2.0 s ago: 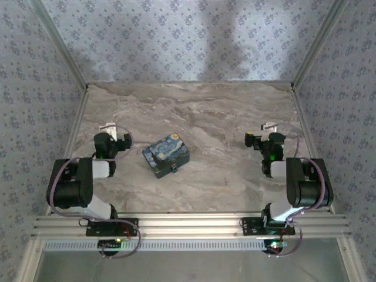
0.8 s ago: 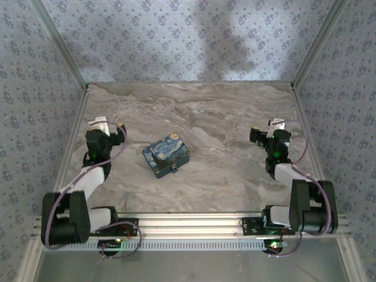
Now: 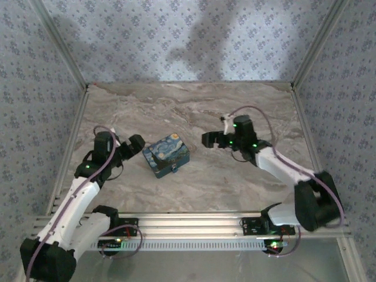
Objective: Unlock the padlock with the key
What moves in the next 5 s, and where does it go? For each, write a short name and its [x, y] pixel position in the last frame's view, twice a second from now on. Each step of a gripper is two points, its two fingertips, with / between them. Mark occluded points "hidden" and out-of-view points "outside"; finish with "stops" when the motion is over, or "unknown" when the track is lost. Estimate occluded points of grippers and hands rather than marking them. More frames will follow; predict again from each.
Starry Night tin box: [166, 155] [166, 155] [174, 152] [192, 140] [198, 136] stops
small blue padlock: [175, 169] [175, 169] [180, 166] [193, 155] [197, 151] stops
robot's left gripper: [126, 151]/[141, 140] [141, 168]/[154, 155] [154, 159]/[167, 148] [174, 142]/[188, 134] [181, 134]/[195, 127] [165, 128]/[181, 122] [160, 149]/[177, 145] stops
robot's right gripper: [203, 137]/[219, 135] [177, 145]/[191, 143] [180, 146]/[189, 145] [200, 138]/[210, 139] [207, 134]/[218, 136] [221, 131]/[235, 133] [221, 173]/[235, 173] [225, 183]/[233, 183] [225, 182]/[230, 182] [226, 182]/[228, 182] [226, 181]/[227, 181]

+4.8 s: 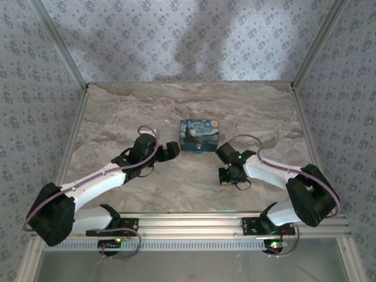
small metal key: hidden hidden hidden [210, 142] [204, 140] [201, 139] [202, 141] [201, 142] stops
robot's left gripper: [160, 151]/[177, 146] [162, 150]/[178, 145] [172, 142]/[185, 139] [180, 126]/[191, 127] [191, 130]/[201, 132] [197, 134]/[202, 134] [201, 134]/[201, 134] stops
robot's right gripper: [226, 181]/[227, 181] [225, 179]/[225, 179] [218, 162]/[219, 161] [212, 144]/[212, 143] [206, 141]/[206, 141] [201, 141]/[201, 141] [202, 141]/[203, 139] [206, 141]/[209, 136] [198, 145]/[200, 141] stops

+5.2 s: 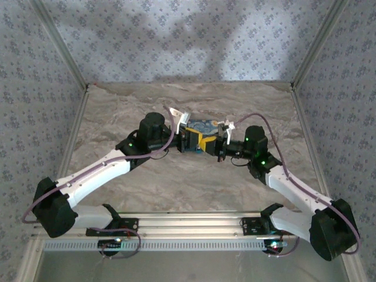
small blue padlock: [199, 150] [199, 150] [199, 150] [199, 150] [199, 150] [190, 153] stops
small metal key: [199, 142] [223, 140] [244, 141] [252, 146] [253, 147] [246, 147] [237, 146] [219, 141] [206, 139] [203, 140] [203, 140]
robot's left gripper: [199, 134]/[202, 135] [191, 119]/[203, 124] [208, 126]/[220, 132] [216, 134]/[227, 140] [216, 138]/[227, 144] [210, 146]/[220, 152] [203, 138]/[217, 145] [169, 142]/[185, 147] [168, 149]/[184, 155] [176, 153]/[187, 158] [180, 155]/[190, 160]
robot's right gripper: [200, 143]/[200, 143] [221, 139]/[222, 139] [247, 146]/[248, 146] [253, 150]/[254, 150] [253, 152]/[254, 152] [247, 151]/[248, 151] [238, 149]/[238, 149] [218, 146]/[218, 146] [206, 142]/[206, 142] stops

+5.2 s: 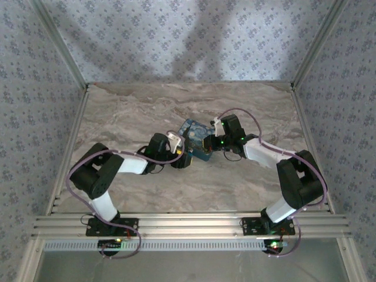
small metal key: [203, 140] [203, 140] [202, 140] [202, 140] [201, 140] [201, 140] [205, 142] [208, 145] [207, 153] [203, 160] [203, 160]
robot's left gripper: [182, 154]/[192, 158] [186, 152]/[194, 155] [189, 153]/[196, 156] [190, 153]/[196, 156] [191, 153]/[196, 154] [192, 153]/[197, 154] [193, 154]/[197, 154] [195, 151]/[198, 151] [196, 153]/[199, 152] stops
robot's right gripper: [204, 143]/[204, 143] [204, 144]/[204, 144] [203, 144]/[204, 144] [203, 144]/[203, 144] [202, 144]/[203, 144] [202, 144]/[203, 144] [202, 144]/[202, 144] [209, 146]/[209, 146] [209, 165]/[209, 165] [204, 162]/[205, 162] [204, 162]/[204, 162]

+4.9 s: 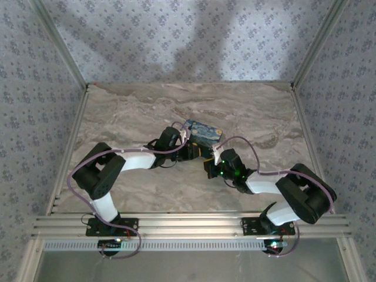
small metal key: [203, 160] [202, 159] [202, 158] [202, 157] [201, 155] [201, 153] [201, 150] [201, 149] [201, 152] [201, 155] [200, 156]
robot's left gripper: [197, 154]/[200, 153] [197, 154]/[200, 153] [196, 154]/[200, 153] [196, 154]/[200, 153] [197, 153]/[200, 152] [197, 151]/[201, 150] [199, 148]/[202, 146] [198, 147]/[202, 146] [198, 151]/[204, 149] [188, 155]/[196, 152] [188, 151]/[194, 146]
robot's right gripper: [204, 162]/[204, 162] [204, 161]/[204, 161] [203, 159]/[204, 159] [203, 159]/[203, 159] [202, 157]/[202, 157] [202, 155]/[202, 155] [202, 150]/[203, 150] [202, 150]/[202, 150] [202, 152]/[203, 152] [202, 156]/[202, 156] [200, 157]/[201, 157]

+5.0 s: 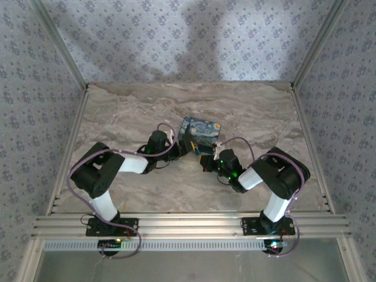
robot's left gripper: [188, 151]/[194, 146] [190, 153]/[195, 148] [192, 154]/[196, 150] [193, 152]/[196, 148] [194, 151]/[196, 149] [195, 150]/[196, 149] stops
robot's right gripper: [200, 157]/[201, 157] [198, 155]/[198, 155] [197, 155]/[197, 156] [196, 155]/[196, 155] [196, 155]/[196, 155] [199, 154]/[202, 154] [207, 148]/[216, 147] [206, 149]/[220, 139] [202, 165]/[209, 149] [201, 167]/[205, 153] [200, 159]/[203, 153]

